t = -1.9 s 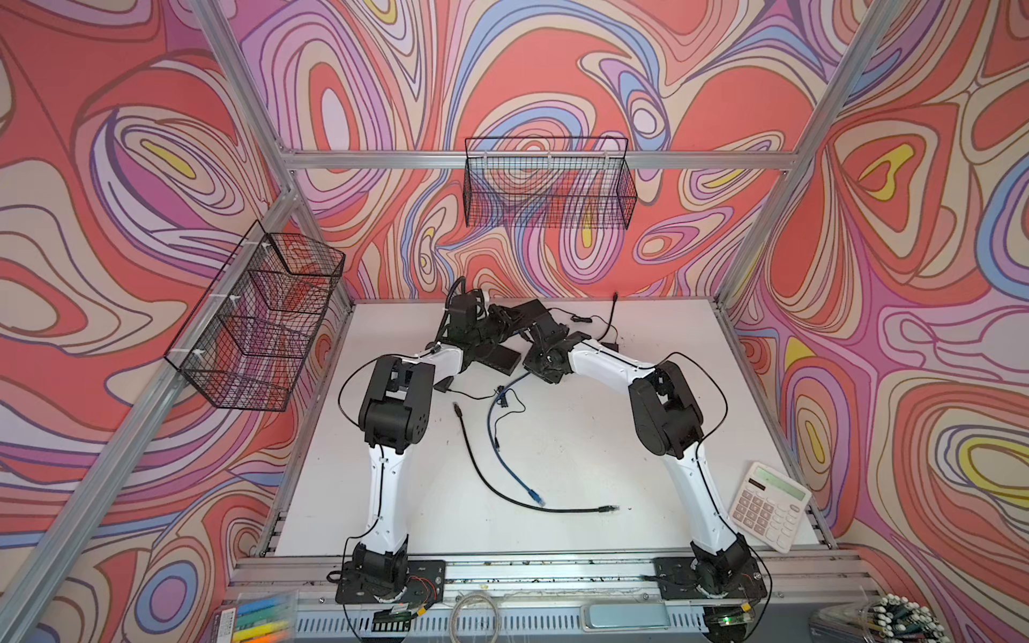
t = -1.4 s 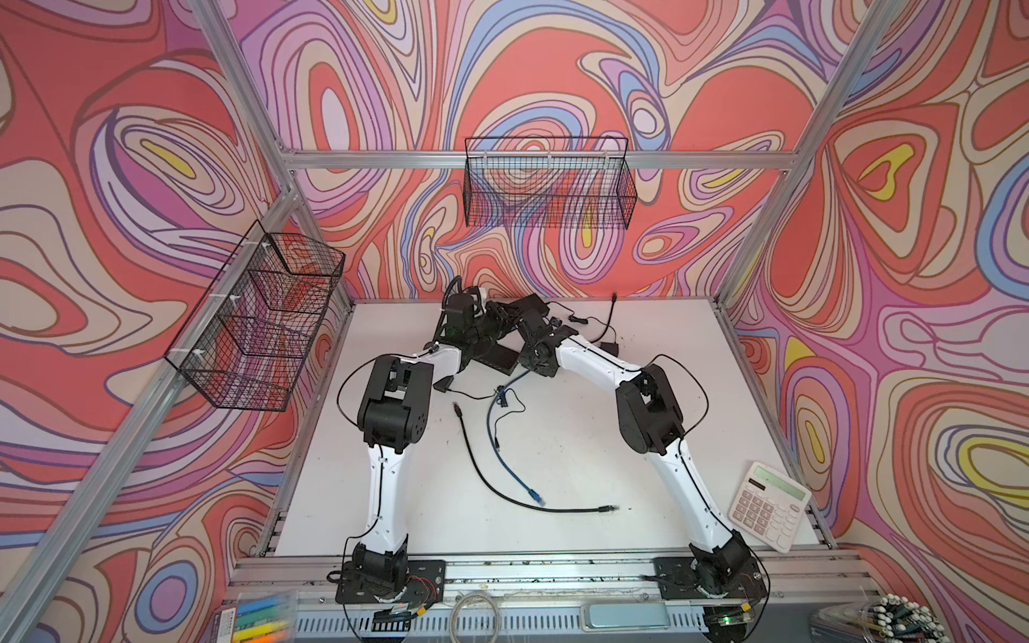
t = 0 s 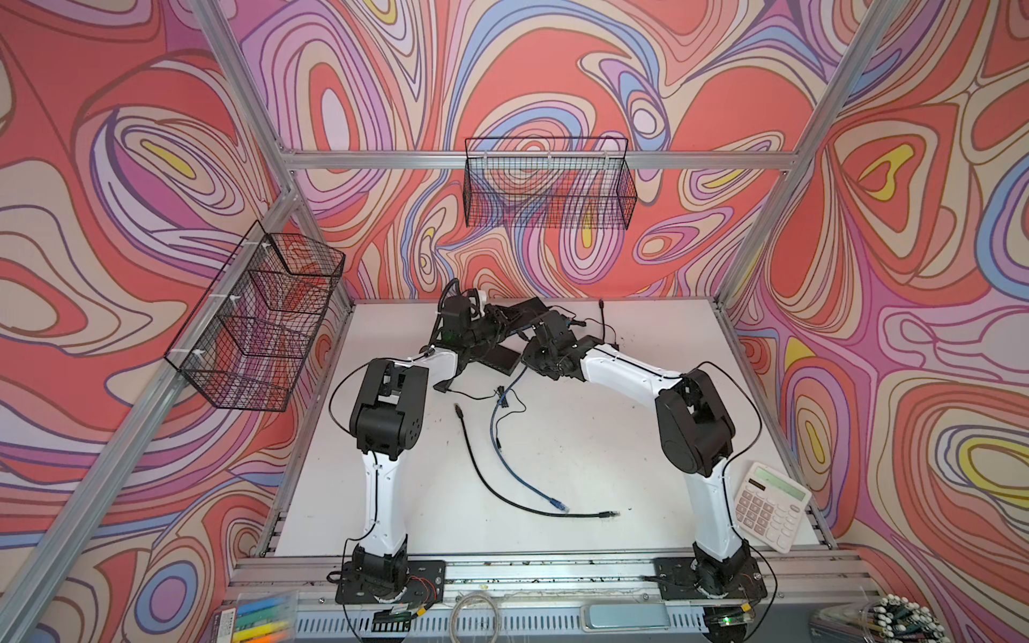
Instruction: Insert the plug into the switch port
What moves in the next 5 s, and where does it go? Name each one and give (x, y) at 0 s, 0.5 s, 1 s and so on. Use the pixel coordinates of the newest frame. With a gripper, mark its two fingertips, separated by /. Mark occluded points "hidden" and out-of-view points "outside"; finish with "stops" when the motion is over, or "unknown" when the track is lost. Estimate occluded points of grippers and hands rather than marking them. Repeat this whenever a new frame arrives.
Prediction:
black network switch with blue ports: (524, 313) (526, 317) (528, 322) (532, 333) (537, 343) (543, 339) (542, 343) (535, 358) (533, 365) stops
blue ethernet cable: (503, 450) (548, 454) (584, 447) (609, 443) (626, 464) (620, 474) (611, 475) (615, 461) (624, 432) (631, 409) (629, 417)
black ethernet cable: (513, 489) (528, 506) (537, 516) stops
black ethernet cable: (579, 336) (584, 342) (588, 347) (596, 363) (604, 395) (601, 411) (601, 415) (596, 427) (590, 438) (585, 449) (585, 455)
robot's left gripper: (522, 318)/(524, 312) (522, 324)/(524, 317) (523, 325)/(526, 318) (526, 337)/(529, 331) (530, 352)/(534, 346) (541, 338)/(545, 332) (542, 339)/(545, 333) (525, 362)/(529, 356) (527, 360)/(531, 355) (526, 374)/(530, 369) (530, 371)/(534, 366)
robot's right gripper: (530, 359)/(531, 360) (543, 377)/(544, 378) (567, 357)/(568, 357) (566, 373)/(567, 373) (580, 400)/(581, 400) (565, 417)/(566, 417) (558, 405)/(559, 405) (573, 405)/(573, 405) (585, 374)/(586, 374) (592, 342)/(593, 342) (579, 368)/(580, 368)

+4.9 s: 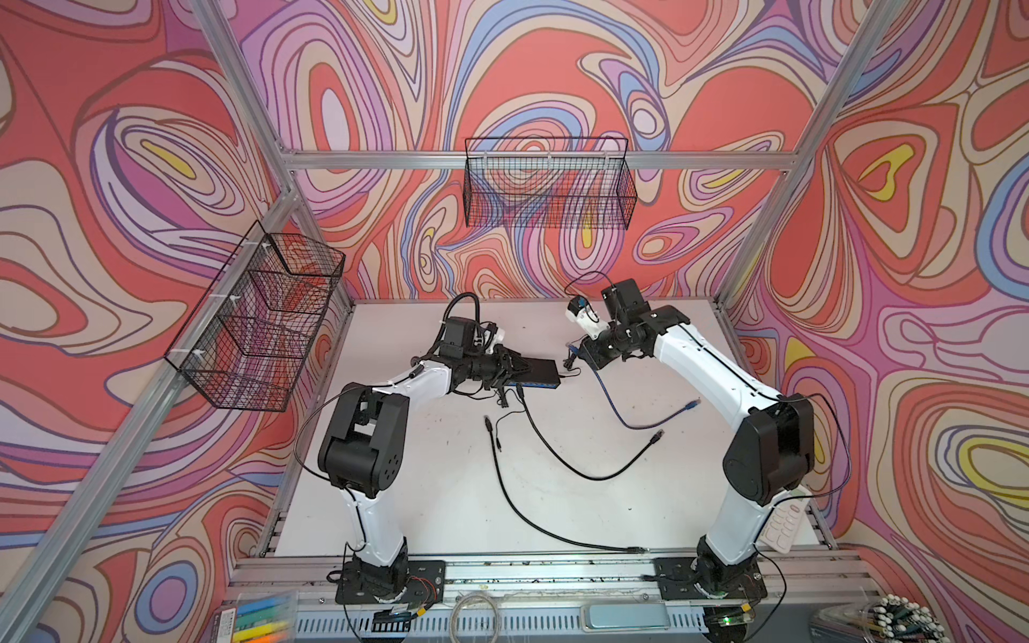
black network switch with blue ports: (535, 373) (547, 362) (549, 362) (552, 362) (553, 362) (553, 362) (553, 360) (552, 359) stops
blue ethernet cable: (629, 412) (629, 437) (619, 442) (615, 440) (614, 440) (613, 440) (611, 440) (610, 439) stops
black ethernet cable: (582, 457) (598, 450) (603, 450) stops
robot's left gripper: (529, 373)/(533, 368) (540, 364)/(543, 358) (542, 367)/(546, 361) (548, 366)/(551, 359) stops
robot's right gripper: (580, 355)/(580, 355) (580, 387)/(581, 387) (572, 388)/(572, 388) (566, 385)/(566, 384) (566, 388)/(566, 388) (564, 390)/(565, 390) (564, 388)/(564, 388) (560, 386)/(560, 386) (561, 383)/(561, 383) (558, 380)/(558, 380) (556, 376)/(556, 376)

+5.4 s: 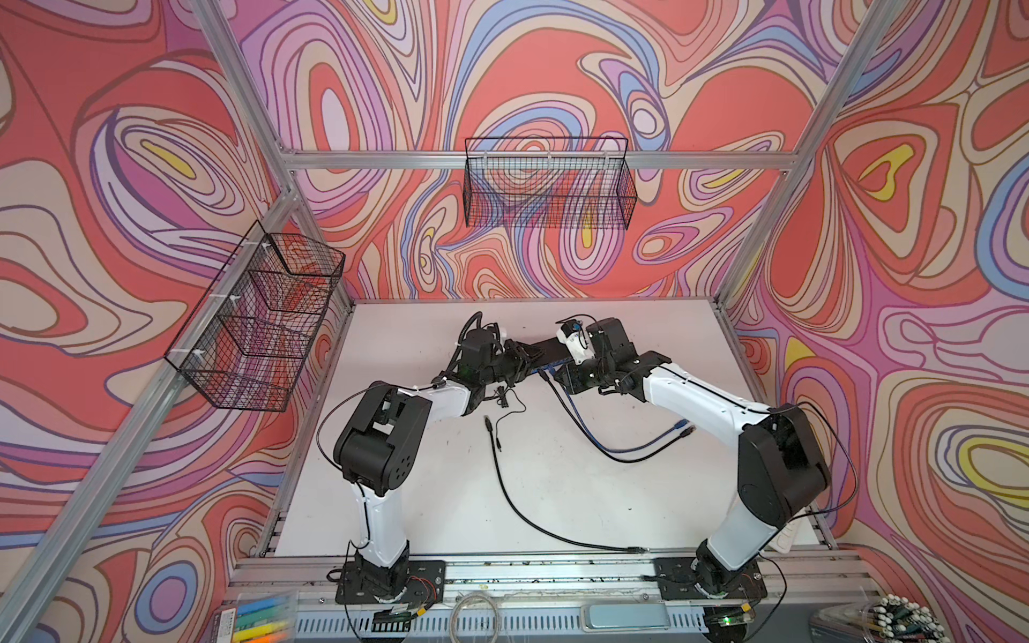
black network switch with blue ports: (547, 352) (547, 352) (548, 351) (548, 352) (549, 354) (550, 358) (554, 359) (567, 365) (580, 372) (578, 380) (575, 381)
blue ethernet cable: (603, 434) (604, 434) (606, 434) (606, 435) (606, 436) (608, 437) (610, 439) (621, 447) (633, 455) (636, 458) (642, 457)
black ethernet cable: (606, 442) (607, 442) (609, 442) (609, 443) (610, 444) (611, 445) (613, 447) (622, 454) (633, 461) (636, 465) (642, 463)
robot's left gripper: (545, 359)/(548, 352) (546, 359)/(549, 352) (548, 358)/(551, 351) (550, 359)/(553, 352) (551, 360)/(555, 354) (552, 365)/(555, 358) (554, 366)/(558, 359) (562, 368)/(566, 362) (579, 373)/(584, 367) (571, 382)/(576, 376) (570, 385)/(574, 379)
robot's right gripper: (555, 376)/(555, 375) (554, 374)/(555, 374) (555, 374)/(556, 374) (558, 374)/(558, 374) (558, 376)/(558, 376) (559, 381)/(560, 381) (559, 380)/(562, 379) (564, 380)/(573, 377) (587, 385)/(600, 382) (605, 380)/(624, 379) (610, 377)/(629, 379)

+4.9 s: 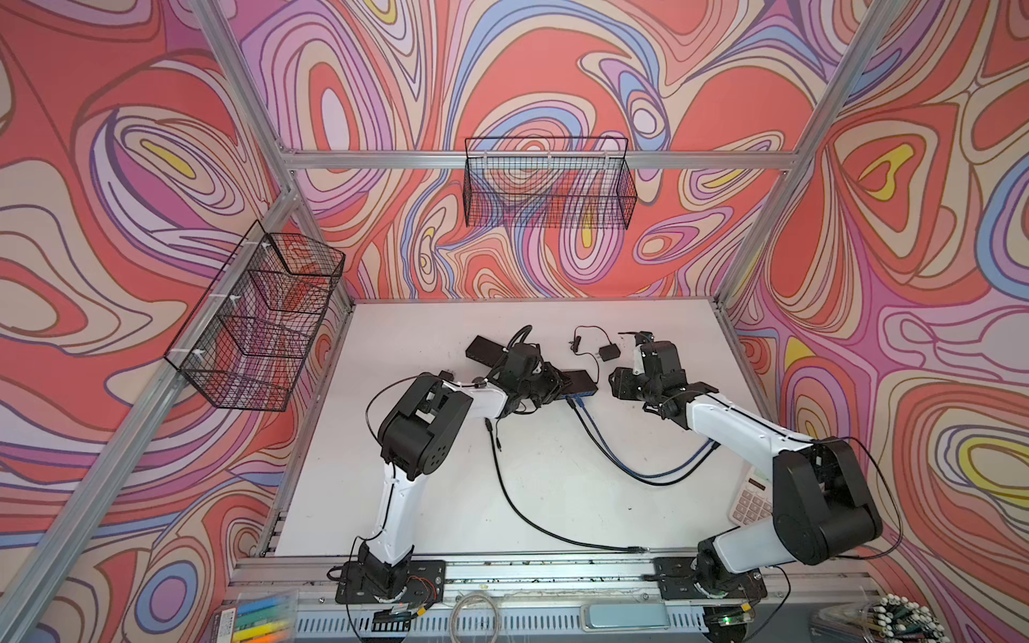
blue ethernet cable: (640, 458) (648, 452) (656, 449) stops
black ethernet cable: (640, 465) (648, 460) (656, 457) stops
robot's left gripper: (569, 386)/(574, 380) (572, 380)/(575, 374) (578, 383)/(584, 372) (573, 384)/(584, 366) (560, 386)/(578, 361) (531, 393)/(557, 371) (490, 376)/(521, 354) (432, 412)/(464, 386) (423, 429)/(454, 401) stops
robot's right gripper: (610, 378)/(630, 380) (618, 373)/(637, 376) (627, 375)/(646, 379) (624, 379)/(644, 383) (619, 380)/(642, 385) (615, 383)/(646, 390) (594, 374)/(626, 374) (524, 371)/(552, 357) (498, 367)/(521, 348) (495, 370)/(517, 350) (498, 366)/(513, 352)

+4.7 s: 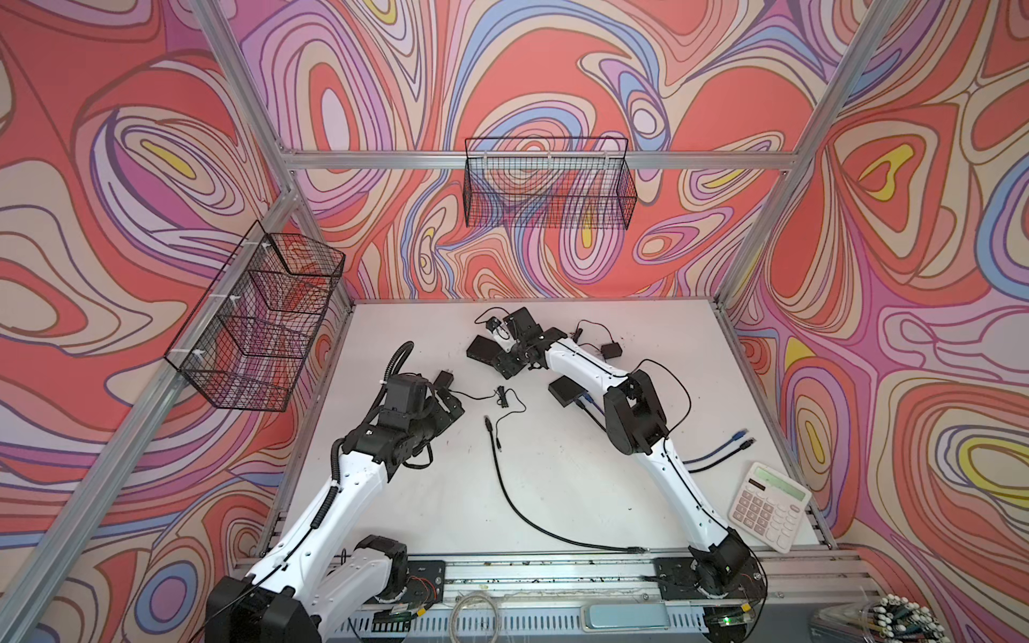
flat black switch box: (494, 355) (492, 345) (491, 335) (483, 349) (473, 376) (473, 380) (475, 384) (475, 388) (470, 394) (456, 404) (438, 419)
robot's left gripper: (428, 430)/(458, 402) (433, 427)/(462, 400) (450, 413)/(474, 386) (468, 404)/(483, 377) (473, 404)/(486, 379) (478, 402)/(489, 383) (488, 397)/(493, 388) (488, 397)/(492, 390) (481, 404)/(485, 397) (462, 404)/(466, 397) (442, 421)/(447, 414)
robot's right gripper: (497, 367)/(515, 350) (497, 366)/(513, 353) (493, 345)/(511, 336) (495, 388)/(513, 379) (478, 401)/(497, 391) (478, 404)/(497, 393) (481, 409)/(501, 399) (480, 412)/(506, 398) (490, 403)/(520, 389) (518, 423)/(541, 412) (516, 423)/(531, 412)

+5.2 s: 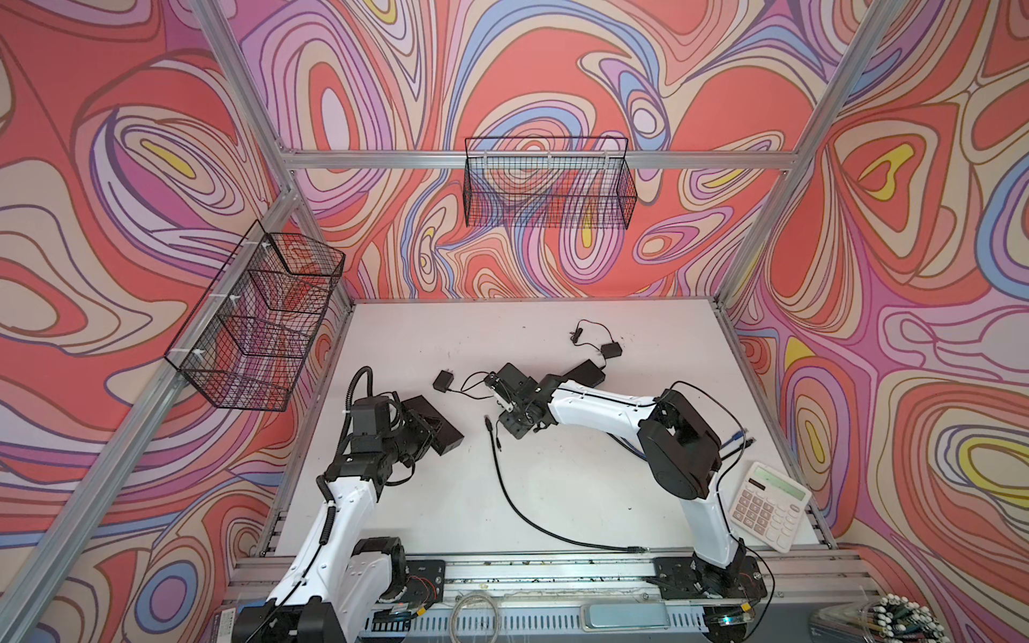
robot's right gripper: (511, 424)/(524, 411) (504, 424)/(512, 409) (511, 420)/(517, 408) (509, 421)/(514, 412) (514, 413)/(514, 413) (527, 417)/(527, 417) (534, 392)/(534, 392) (532, 383)/(532, 383) (526, 404)/(530, 400) stops

